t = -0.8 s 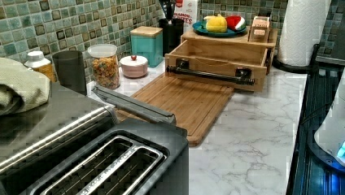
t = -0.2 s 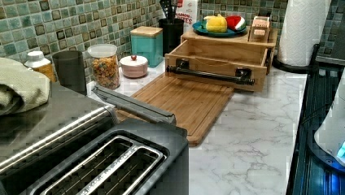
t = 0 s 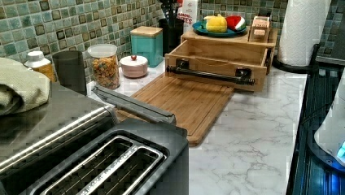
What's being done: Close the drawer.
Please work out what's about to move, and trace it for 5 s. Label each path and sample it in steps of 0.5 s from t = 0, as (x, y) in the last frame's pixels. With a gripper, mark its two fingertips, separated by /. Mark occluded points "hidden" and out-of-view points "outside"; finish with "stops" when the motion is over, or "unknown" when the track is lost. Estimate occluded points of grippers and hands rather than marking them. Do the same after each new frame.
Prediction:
wooden drawer with black handle: (218, 65) (218, 65) (218, 65) (218, 65) (218, 65) (218, 65) (219, 63) (223, 58) (226, 53) (228, 50) (228, 50)
black robot gripper: (171, 27)/(173, 25) (178, 44)/(180, 42) (180, 59)/(183, 57) (182, 70)/(185, 69) (188, 81)/(190, 79) (195, 84)/(197, 83) (200, 81)/(202, 80) (204, 75)/(207, 74) (210, 67)/(212, 66) (213, 63)/(215, 62) (212, 62)/(215, 61)

